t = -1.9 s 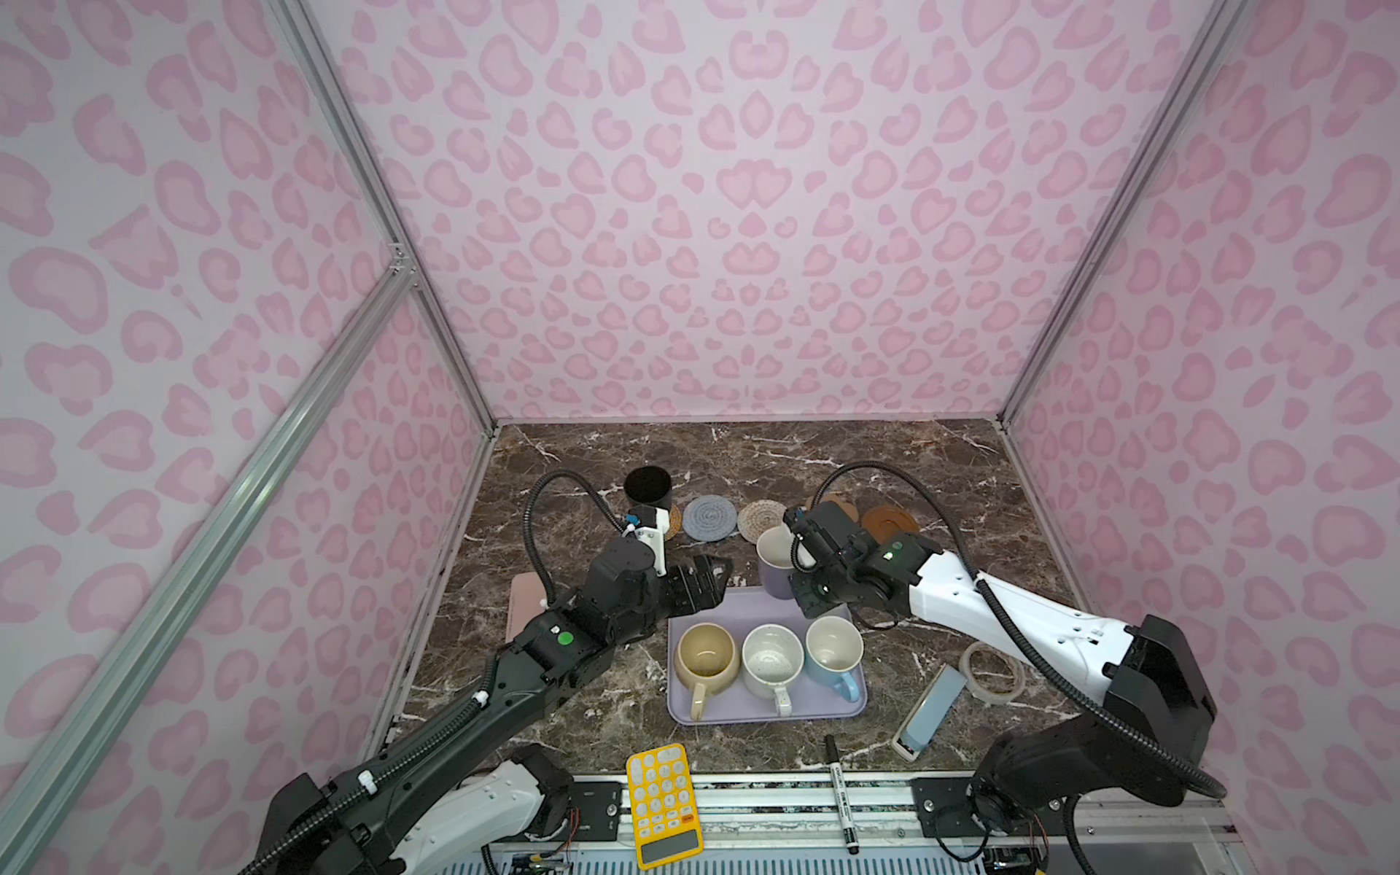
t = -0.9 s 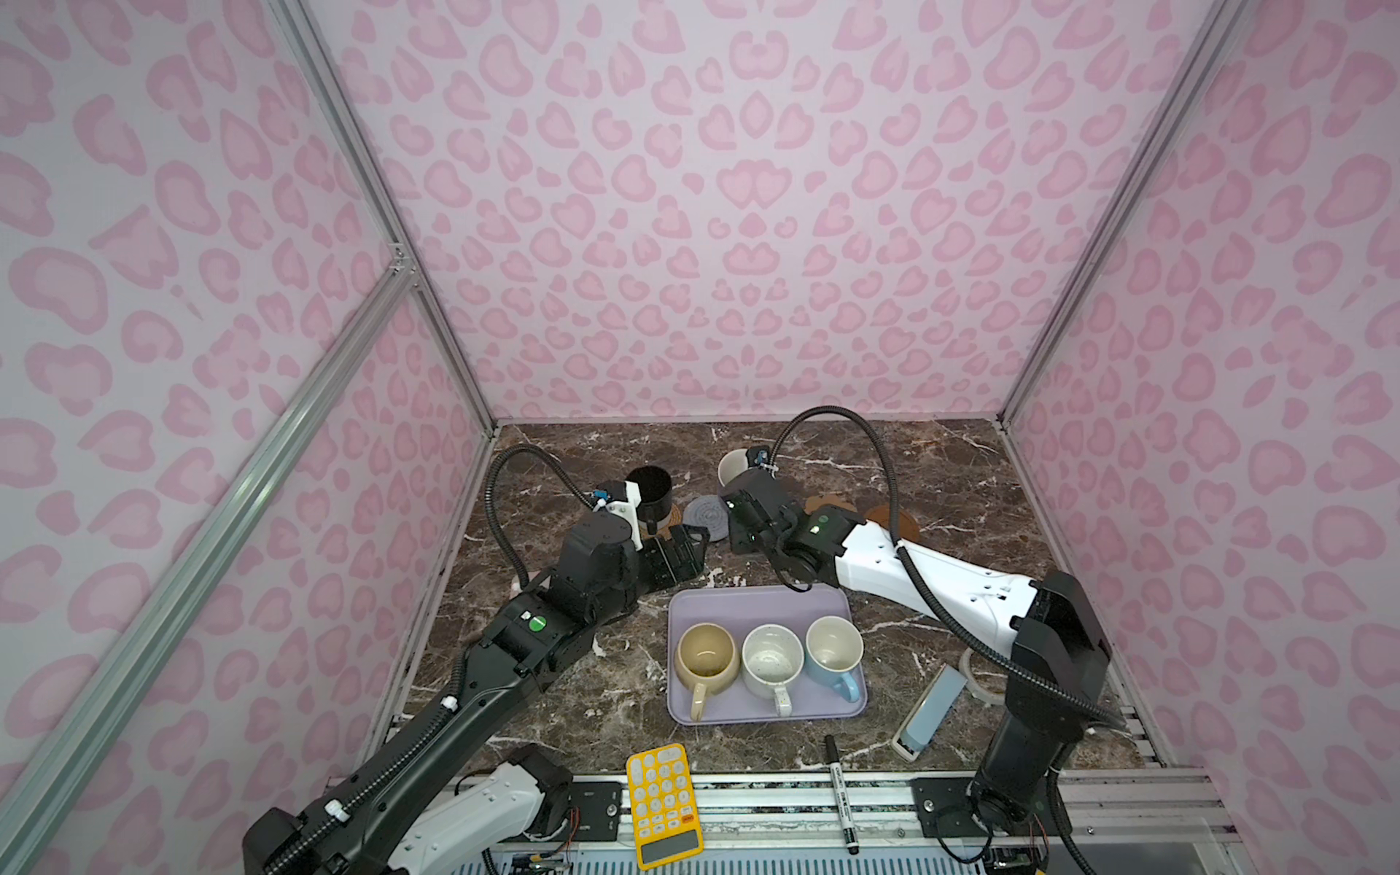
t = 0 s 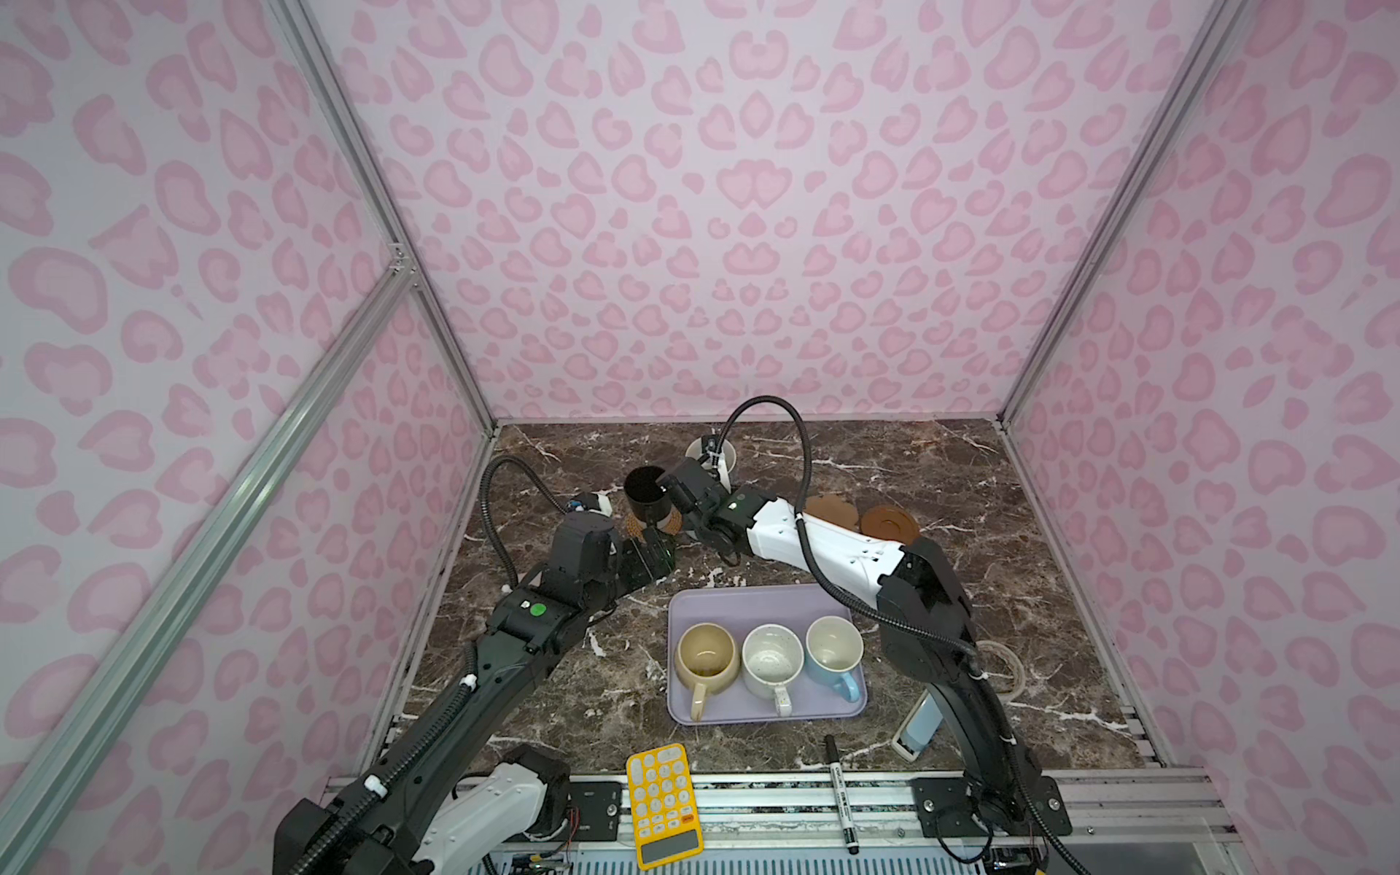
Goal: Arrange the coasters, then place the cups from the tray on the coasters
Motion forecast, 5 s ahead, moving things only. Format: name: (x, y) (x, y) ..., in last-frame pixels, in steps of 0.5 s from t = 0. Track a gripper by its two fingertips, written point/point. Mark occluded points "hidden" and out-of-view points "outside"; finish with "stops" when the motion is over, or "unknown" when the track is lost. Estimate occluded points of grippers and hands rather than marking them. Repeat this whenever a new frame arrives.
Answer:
lavender mug: (709, 468) (711, 486) (713, 497) stops
robot's left gripper: (629, 558)/(672, 537) (628, 565)/(668, 541) (629, 568)/(669, 545) (630, 570)/(669, 546) (630, 572)/(669, 548) (630, 571)/(669, 547) (654, 607)/(700, 596) (663, 658)/(714, 659) (671, 686)/(727, 693) (685, 688)/(728, 695) (705, 695)/(718, 697)
robot's right gripper: (710, 493)/(717, 493) (709, 508)/(716, 508) (711, 518)/(718, 517) (708, 519)/(714, 519) (709, 522)/(715, 522) (689, 521)/(734, 518) (718, 508)/(775, 498) (754, 552)/(809, 526) (774, 620)/(819, 584) stops

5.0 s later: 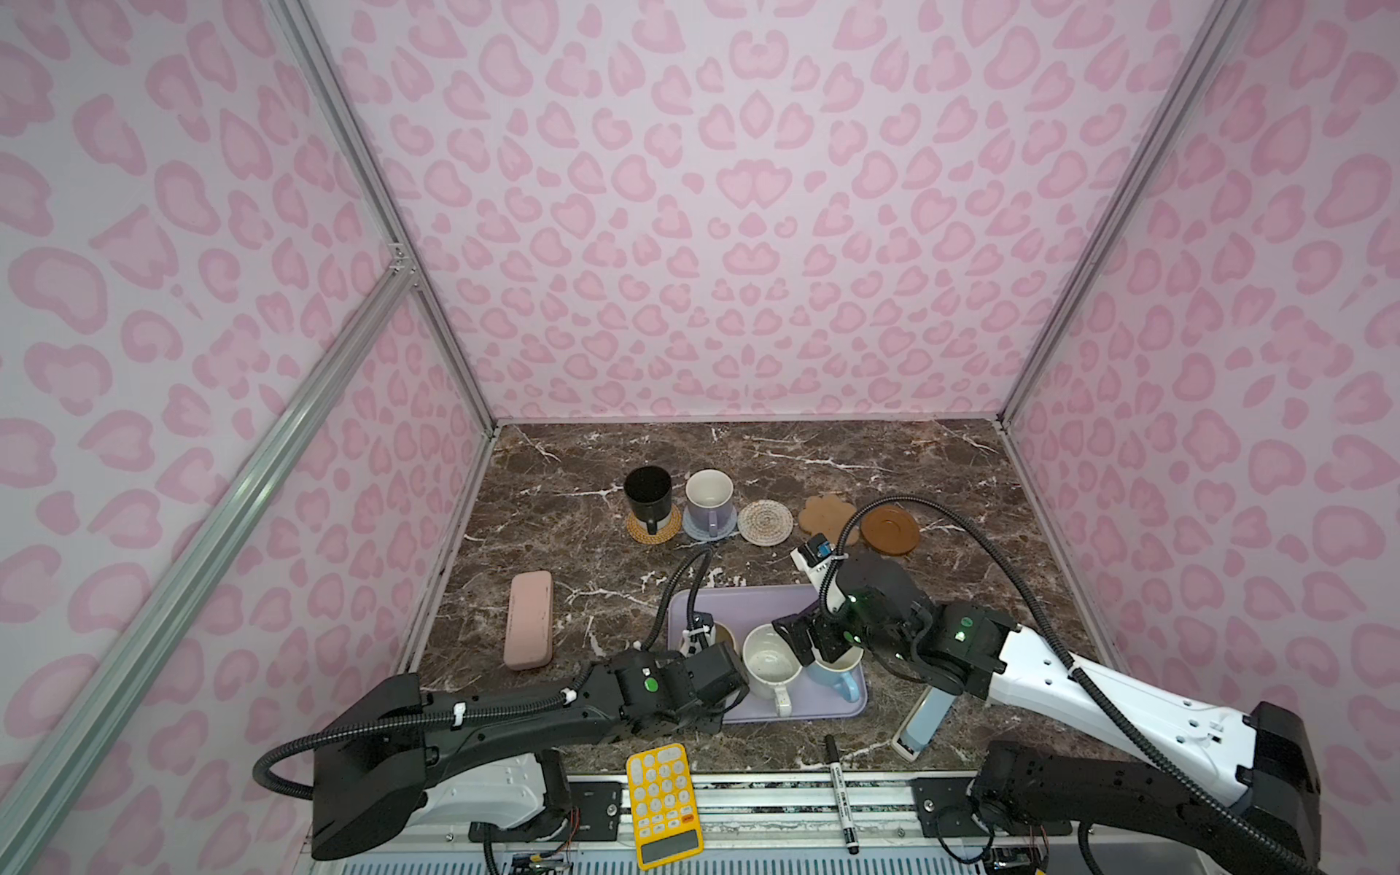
tan mug: (707, 663) (704, 658) (706, 625) (720, 564) (743, 521) (760, 494) (765, 499) stops
robot's left gripper: (705, 695)/(718, 697) (705, 694)/(713, 696) (699, 671)/(707, 672) (711, 605)/(720, 606) (745, 548)/(754, 549) (763, 528)/(771, 528) stops
robot's right gripper: (775, 625)/(821, 591) (774, 625)/(820, 591) (765, 625)/(809, 592) (760, 579)/(808, 556) (796, 528)/(844, 523) (808, 524)/(853, 523) (819, 531)/(862, 531) stops

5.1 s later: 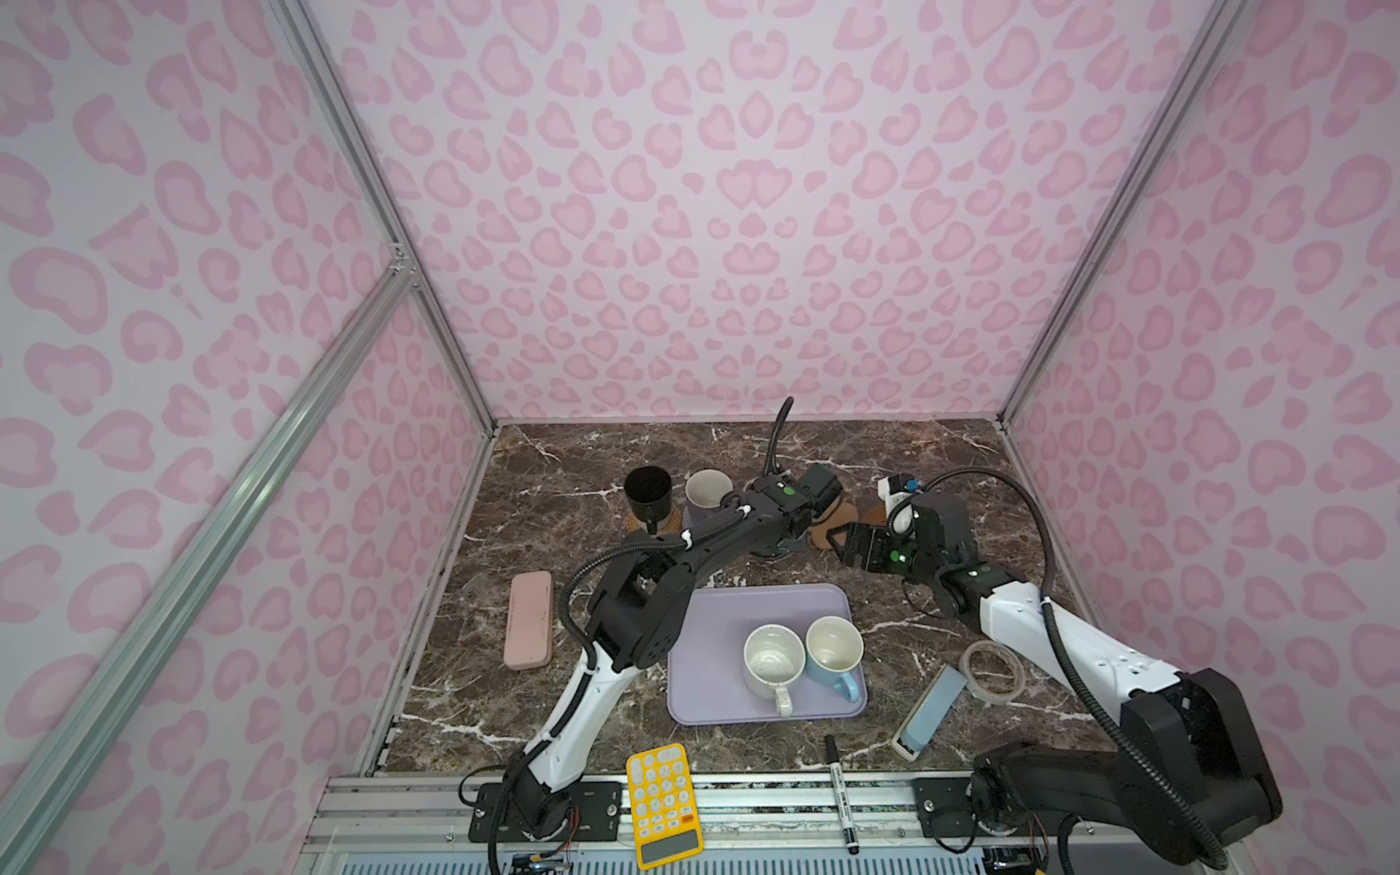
robot's left gripper: (766, 535)/(773, 535) (765, 539)/(772, 539) (765, 537)/(778, 536) (763, 536)/(782, 535) (763, 532)/(782, 531) (757, 522)/(794, 520) (739, 516)/(796, 511) (677, 573)/(730, 570) (666, 629)/(712, 631) (665, 648)/(710, 646) (664, 648)/(708, 644)
robot's right gripper: (828, 534)/(869, 539) (827, 536)/(868, 541) (827, 535)/(868, 540) (827, 535)/(868, 540) (828, 535)/(869, 540) (828, 534)/(869, 539) (833, 524)/(878, 526) (804, 623)/(852, 596) (785, 693)/(825, 660) (767, 714)/(794, 692) (773, 706)/(791, 695)

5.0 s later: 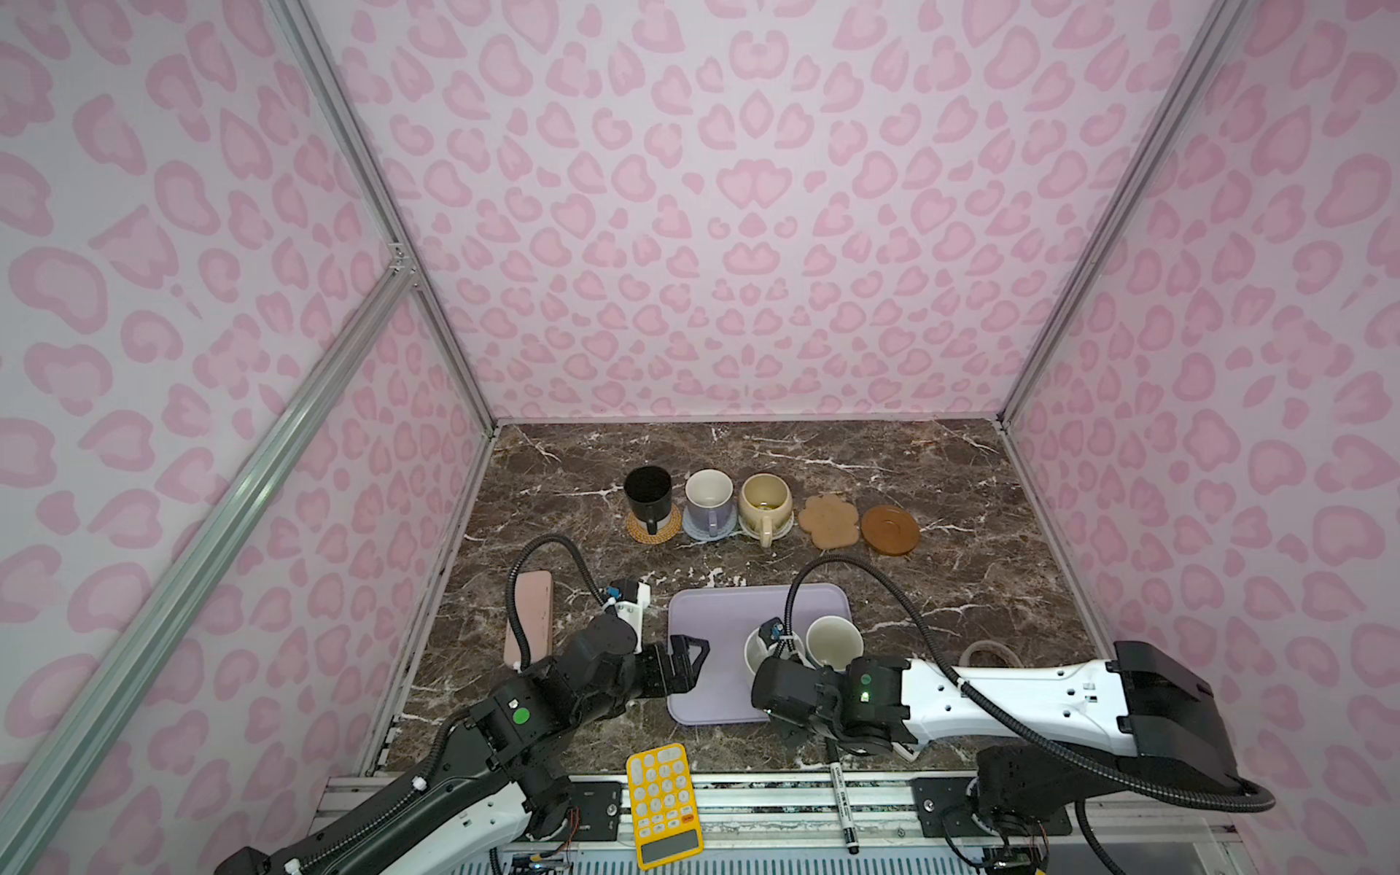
white mug: (772, 663) (766, 659) (755, 655) (749, 649) (741, 637) (753, 589) (802, 532) (833, 502) stops
robot's left gripper: (664, 648)/(708, 644) (664, 646)/(707, 641) (662, 646)/(705, 639) (661, 642)/(704, 633) (661, 638)/(703, 629) (653, 609)/(695, 598) (688, 574)/(734, 569) (729, 546)/(778, 541) (759, 531)/(809, 525) stops
robot's right gripper: (773, 706)/(791, 695) (772, 697)/(781, 691) (772, 692)/(780, 687) (758, 692)/(773, 683) (759, 679)/(767, 674) (763, 624)/(771, 620) (805, 560)/(814, 557) (847, 536)/(856, 536) (832, 521)/(841, 521) stops

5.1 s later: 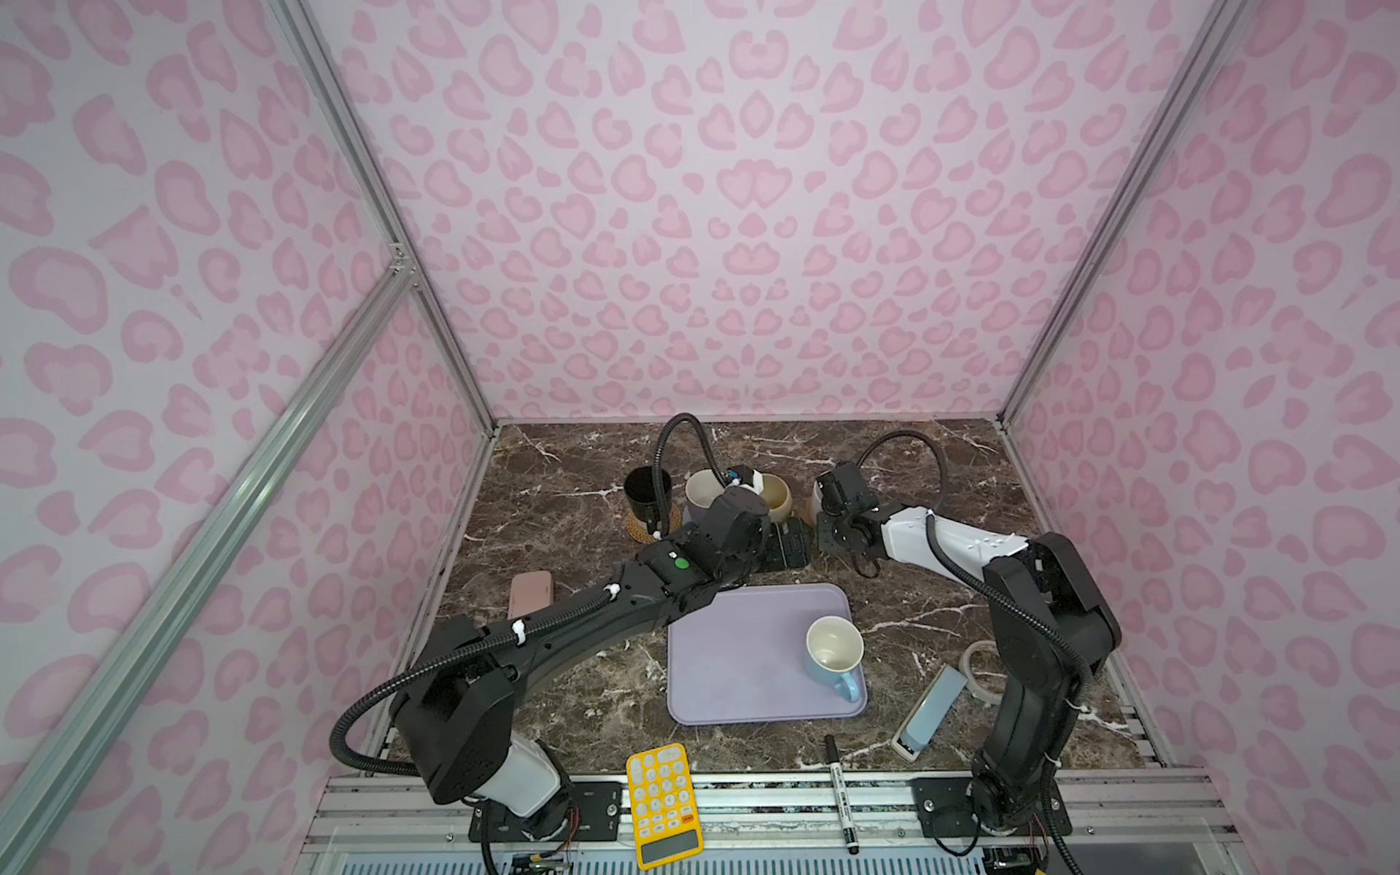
light blue mug: (833, 654) (833, 654) (833, 654) (833, 654) (833, 653) (830, 647) (833, 628) (858, 585) (904, 536) (905, 509) (899, 506)
robot's left gripper: (764, 536)/(813, 531) (763, 539)/(811, 535) (766, 567)/(811, 570) (759, 602)/(801, 606) (760, 617)/(800, 616) (757, 618)/(797, 615) (754, 613)/(795, 609) (763, 570)/(806, 567) (784, 544)/(830, 542) (798, 535)/(845, 531) (806, 536)/(853, 531)
robot's right gripper: (834, 531)/(842, 531) (819, 520)/(871, 522) (843, 603)/(897, 595) (837, 678)/(881, 662) (830, 689)/(858, 677) (831, 680)/(849, 672) (836, 670)/(842, 668) (859, 615)/(866, 613) (903, 568)/(910, 569) (896, 536)/(902, 537) (894, 529)/(900, 529)

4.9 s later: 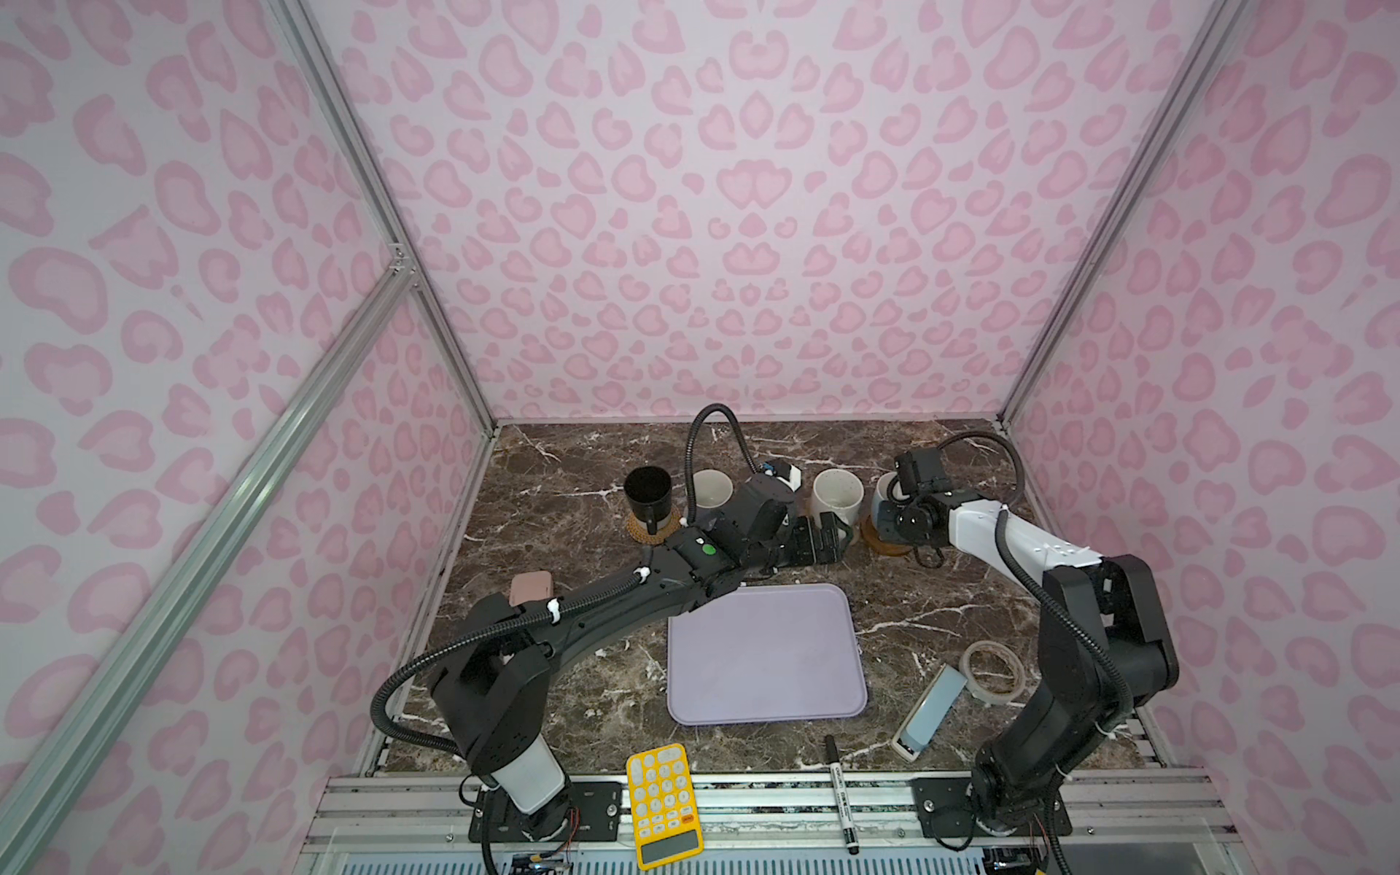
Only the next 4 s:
robot's left gripper: (806, 537)/(852, 532) (810, 537)/(856, 532) (801, 540)/(847, 536) (656, 527)/(708, 520) (521, 556)/(579, 538) (514, 549)/(569, 533) (511, 555)/(563, 538) (534, 535)/(585, 527) (537, 535)/(588, 529)
robot's right gripper: (892, 528)/(898, 528) (895, 533)/(901, 534) (890, 534)/(911, 536) (903, 532)/(960, 541) (937, 549)/(993, 562) (945, 545)/(1001, 556) (941, 538)/(994, 548) (929, 528)/(984, 537) (927, 530)/(983, 537)

